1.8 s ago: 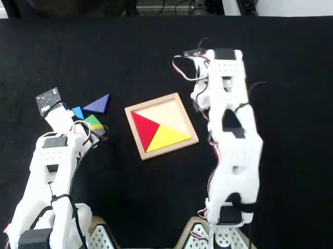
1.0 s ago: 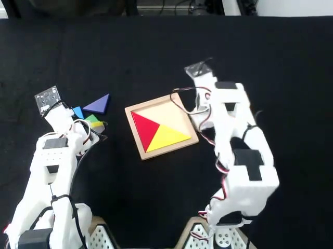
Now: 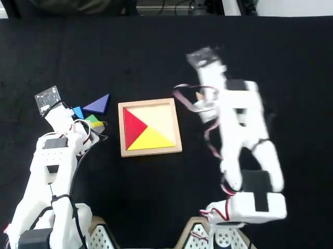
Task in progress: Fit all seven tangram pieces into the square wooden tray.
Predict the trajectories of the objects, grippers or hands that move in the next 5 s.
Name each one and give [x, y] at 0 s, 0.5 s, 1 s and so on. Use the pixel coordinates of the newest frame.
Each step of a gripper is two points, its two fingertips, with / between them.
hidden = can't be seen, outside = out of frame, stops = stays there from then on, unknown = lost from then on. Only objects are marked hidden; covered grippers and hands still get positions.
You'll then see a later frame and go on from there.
orange parallelogram: hidden hidden hidden [234, 109] [231, 117] [224, 129] [205, 133] [198, 132] [199, 129] stops
right gripper: [216, 115]/[220, 114] [231, 113]/[240, 108] [236, 114]/[248, 106] [234, 116]/[244, 106] [232, 123]/[240, 112] [225, 134]/[231, 122] [204, 138]/[210, 126] [196, 137]/[202, 125] [195, 134]/[202, 123] stops

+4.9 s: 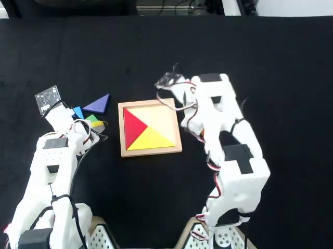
orange parallelogram: [198, 129] [194, 126] [190, 123] [189, 121] [189, 115] hidden hidden [161, 127] stops
right gripper: [194, 134]/[201, 122] [190, 131]/[198, 120] [187, 129]/[194, 117] [187, 127]/[194, 115] [188, 122]/[196, 110] [171, 115]/[181, 108] [161, 122]/[172, 116] [156, 128]/[167, 122] [155, 130]/[166, 122] [154, 126]/[164, 120] [154, 123]/[161, 117]

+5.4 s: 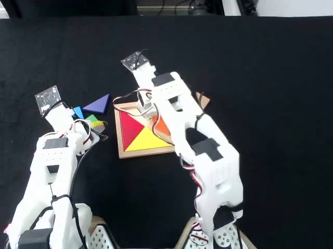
right gripper: [153, 119]/[158, 115] [148, 117]/[152, 113] [144, 116]/[148, 113] [144, 119]/[148, 116] [145, 121]/[149, 118] [151, 122]/[155, 119] [154, 121]/[158, 118] [155, 119]/[158, 116] [156, 118]/[160, 114] [163, 107]/[167, 104] [193, 92]/[197, 90]

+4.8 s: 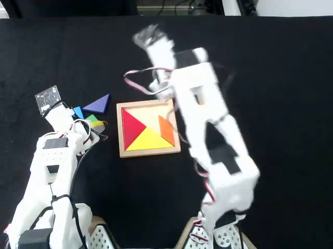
left gripper: [78, 139]/[82, 137] [77, 139]/[81, 137] [80, 120]/[84, 120] [83, 103]/[87, 105] [85, 102]/[89, 105] [89, 106]/[92, 109] [89, 102]/[92, 105] [86, 99]/[89, 101] [78, 98]/[82, 100] [75, 101]/[79, 103] [81, 104]/[85, 107]
right gripper: [169, 97]/[173, 94] [201, 107]/[206, 106] [208, 118]/[212, 118] stops

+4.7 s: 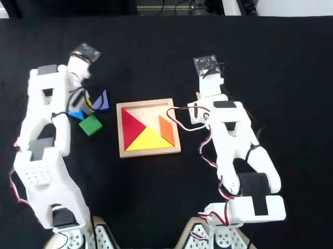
purple triangle: [100, 103] [100, 103] [100, 103] [100, 103] [97, 102] [94, 102] [93, 100] [92, 101] [93, 105] [104, 107] [107, 107]
small blue triangle: [76, 113] hidden hidden hidden hidden [76, 113] [76, 113] [76, 113] [76, 115] [77, 119] [78, 120]
left gripper: [76, 104]/[80, 106] [84, 105]/[88, 107] [90, 105]/[94, 108] [87, 104]/[91, 107] [87, 100]/[91, 102] [86, 96]/[91, 97] [74, 88]/[79, 89] [74, 93]/[78, 94] [69, 104]/[73, 105] [81, 111]/[85, 113] [85, 102]/[89, 103]

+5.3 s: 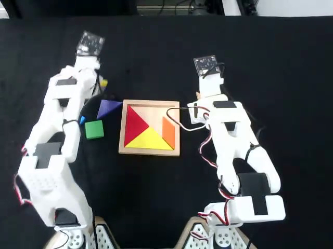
square wooden tray: [150, 128] [150, 128] [150, 128] [150, 128] [150, 128] [151, 129] [152, 132] [154, 135] stops
large red triangle: [134, 126] [134, 126] [134, 126] [134, 126] [134, 126] [134, 128] [135, 132] [137, 137] [138, 141] stops
large yellow triangle: [149, 141] [149, 141] [149, 141] [149, 141] [149, 141] [150, 142] [153, 145] [156, 148] [158, 150] stops
purple triangle: [107, 107] [108, 108] [109, 112] [106, 118] [106, 118] [106, 118] [106, 118] [106, 118] [106, 118] hidden hidden
left gripper: [86, 94]/[90, 95] [102, 98]/[106, 99] [103, 102]/[107, 105] [102, 101]/[106, 103] [112, 101]/[116, 102] [115, 104]/[119, 106] [84, 124]/[88, 125] [45, 148]/[49, 147] [22, 169]/[26, 167] [22, 184]/[26, 181] [22, 198]/[26, 196]
right gripper: [208, 120]/[212, 119] [208, 120]/[212, 119] [208, 120]/[212, 119] [208, 120]/[212, 119] [208, 120]/[212, 119] [208, 120]/[212, 119] [181, 120]/[185, 118] [148, 119]/[152, 117] [125, 121]/[129, 116] [118, 124]/[123, 116] [111, 127]/[116, 116]

